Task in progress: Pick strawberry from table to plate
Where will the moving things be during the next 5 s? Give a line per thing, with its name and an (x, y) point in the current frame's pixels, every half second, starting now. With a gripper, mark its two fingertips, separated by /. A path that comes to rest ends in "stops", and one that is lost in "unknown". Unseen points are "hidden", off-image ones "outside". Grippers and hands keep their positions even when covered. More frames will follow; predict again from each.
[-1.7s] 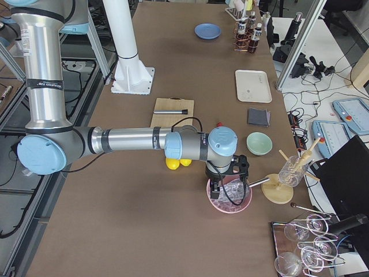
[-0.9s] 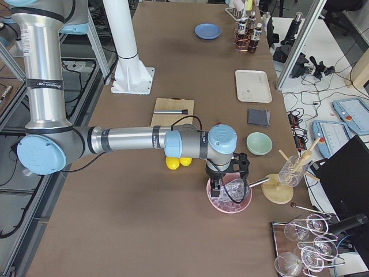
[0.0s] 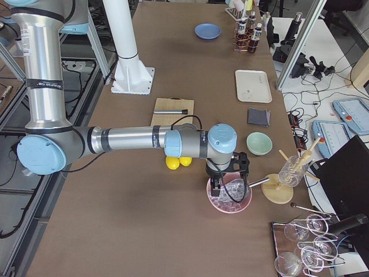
right gripper: (215, 196)/(215, 189) (215, 195)/(215, 189) (216, 195)/(216, 189) (216, 195)/(216, 189) (216, 195)/(216, 189) (216, 194)/(216, 188) (217, 193)/(217, 187) (221, 185)/(221, 179) (225, 177)/(225, 171) (227, 163)/(226, 158) (229, 150)/(228, 145)

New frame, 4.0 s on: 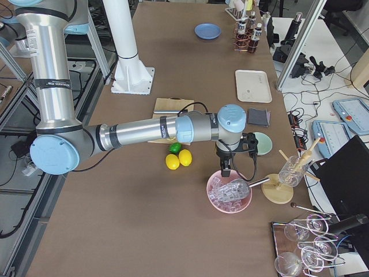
right gripper: (225, 177)/(225, 171) (227, 163)/(226, 158) (229, 150)/(228, 145) (229, 142)/(229, 137) (227, 139)/(227, 134) (226, 137)/(226, 132) stops
left gripper: outside outside outside (212, 18)/(212, 16) (210, 23)/(210, 20) (208, 26)/(208, 23) (207, 26)/(207, 24) (206, 26)/(206, 25) (206, 25)/(206, 24) (207, 25)/(207, 24) (210, 27)/(210, 25)

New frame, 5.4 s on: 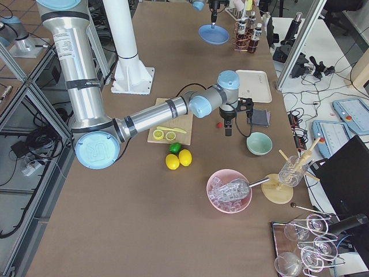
red strawberry: (220, 125) (220, 125) (220, 125) (220, 125) hidden hidden hidden hidden hidden (220, 124) (220, 113)
blue plate: (214, 35) (208, 49) (202, 63) (197, 74) (196, 80) (198, 80) stops
right gripper: (228, 136)/(228, 131) (226, 133)/(225, 128) (223, 131)/(223, 126) (221, 130)/(220, 125) (219, 132)/(219, 126) (219, 130)/(219, 125) (220, 129)/(220, 125) (221, 130)/(220, 125) (221, 129)/(221, 125) (222, 127)/(221, 123) (222, 116)/(222, 113)
left gripper: (213, 28)/(213, 26) (206, 42)/(206, 40) (200, 55)/(200, 54) (195, 66)/(195, 64) (194, 71)/(194, 69) (196, 71)/(196, 69) (198, 71)/(198, 69) (200, 71)/(200, 68) (201, 69)/(201, 66) (202, 66)/(202, 63) (206, 58)/(206, 55)

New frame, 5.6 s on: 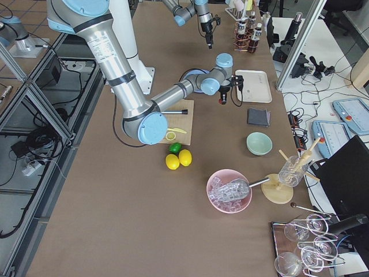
red strawberry: (221, 101) (210, 86) (202, 79) (199, 78) stops
right gripper: (223, 104)/(223, 100) (212, 88)/(212, 85) (204, 82)/(204, 79) (201, 82)/(201, 78) (200, 84)/(200, 80) (201, 84)/(201, 80) (204, 83)/(204, 78) (207, 119)/(207, 114) (211, 155)/(211, 150) (213, 187)/(213, 181) (212, 193)/(212, 186)
left gripper: (210, 48)/(210, 46) (211, 32)/(214, 26) (209, 18)/(212, 13) (209, 13)/(211, 9) (209, 12)/(211, 7) (209, 11)/(211, 6) (209, 11)/(211, 6) outside outside outside outside

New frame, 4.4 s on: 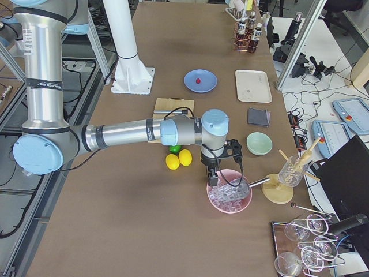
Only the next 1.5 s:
right gripper: (213, 186)/(213, 180) (212, 192)/(212, 186) (211, 198)/(211, 191) (210, 203)/(210, 196)

